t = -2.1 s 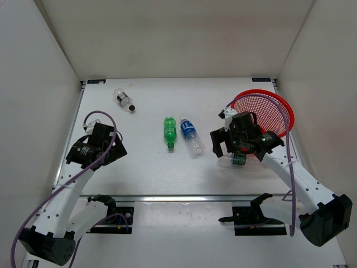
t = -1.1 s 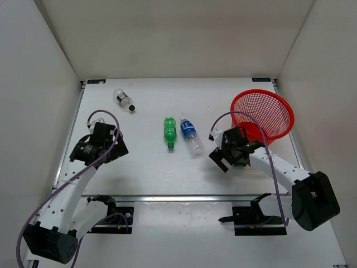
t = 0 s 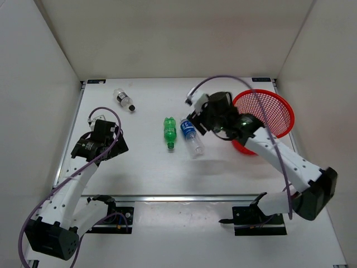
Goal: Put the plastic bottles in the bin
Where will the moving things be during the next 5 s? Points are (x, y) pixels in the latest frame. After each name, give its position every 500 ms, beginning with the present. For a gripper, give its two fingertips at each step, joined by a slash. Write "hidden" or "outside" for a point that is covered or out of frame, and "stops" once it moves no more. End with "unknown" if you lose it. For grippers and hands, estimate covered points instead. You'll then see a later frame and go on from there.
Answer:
clear bottle with dark green label: (219, 120) (247, 92) (238, 86) (249, 85) (251, 99) (252, 113) (247, 113) stops
green bottle: (170, 132) (170, 132) (170, 132) (170, 132) (170, 132) (170, 132) (168, 132) (193, 119) (224, 103) (251, 96) (247, 130)
red mesh bin: (262, 121) (267, 116) (256, 114) (253, 113) stops
robot's left gripper: (104, 156)/(123, 148) (110, 152)/(129, 145) (110, 149)/(130, 142) (114, 145)/(133, 139) (129, 135)/(148, 132) (153, 128)/(171, 129) (160, 133)/(173, 134) (162, 113)/(176, 114) (224, 67)/(238, 69) (246, 89)/(263, 92) (204, 77)/(225, 77)
robot's right gripper: (198, 123)/(206, 113) (232, 80)/(245, 74) (228, 75)/(237, 68) (241, 70)/(252, 65) (243, 83)/(262, 80) (232, 100)/(253, 97) (229, 115)/(250, 112) (234, 116)/(257, 113) (266, 118)/(292, 121) (252, 121)/(278, 120) (242, 117)/(264, 116)

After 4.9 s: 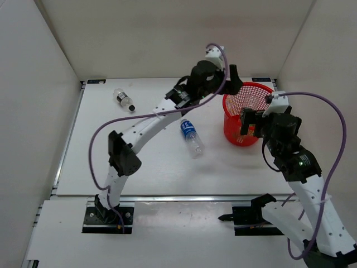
clear bottle with dark green label: (248, 112) (248, 112) (248, 112) (248, 112) (248, 112) (248, 112) (252, 110) (255, 111) stops
clear bottle with blue label: (192, 137) (192, 137) (192, 137) (188, 133) (233, 75) (252, 88) (235, 109) (240, 109) stops
small clear bottle with black label: (124, 100) (124, 100) (124, 100) (124, 100) (124, 100) (124, 100) (124, 100) (124, 100) (126, 100) (149, 106) (173, 116)
robot's left gripper: (222, 80)/(241, 82) (113, 131)/(131, 122) (101, 140)/(120, 130) (100, 141)/(119, 131) (110, 138)/(128, 130) (111, 127)/(130, 118) (115, 100)/(130, 91) (112, 100)/(124, 90) (122, 104)/(130, 97) (164, 103)/(175, 101) (175, 115)/(184, 112)
robot's right gripper: (243, 118)/(267, 117) (198, 126)/(216, 118) (187, 137)/(202, 129) (187, 142)/(195, 137) (223, 83)/(236, 78) (241, 96)/(261, 94) (237, 87)/(259, 83) (238, 84)/(262, 79) (239, 84)/(261, 79) (202, 113)/(215, 108) (184, 129)/(191, 120)

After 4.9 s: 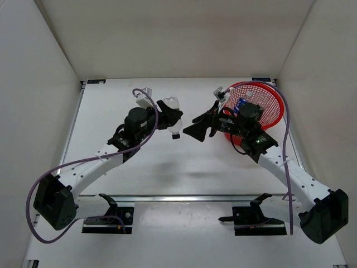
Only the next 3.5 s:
small clear bottle with black label: (173, 117) (178, 111) (181, 113) (196, 106) (218, 97) (242, 99) (246, 115) (249, 122)
robot's left gripper: (172, 114)/(182, 111) (178, 108)/(186, 106) (181, 111)/(190, 109) (178, 112)/(191, 111) (144, 108)/(158, 106) (109, 133)/(127, 123) (102, 133)/(121, 123) (89, 137)/(109, 124)
robot's right gripper: (185, 129)/(194, 120) (181, 131)/(189, 123) (180, 129)/(184, 125) (187, 126)/(191, 123) (222, 103)/(229, 102) (236, 104)/(253, 106) (268, 99)/(292, 103) (283, 111)/(309, 120)

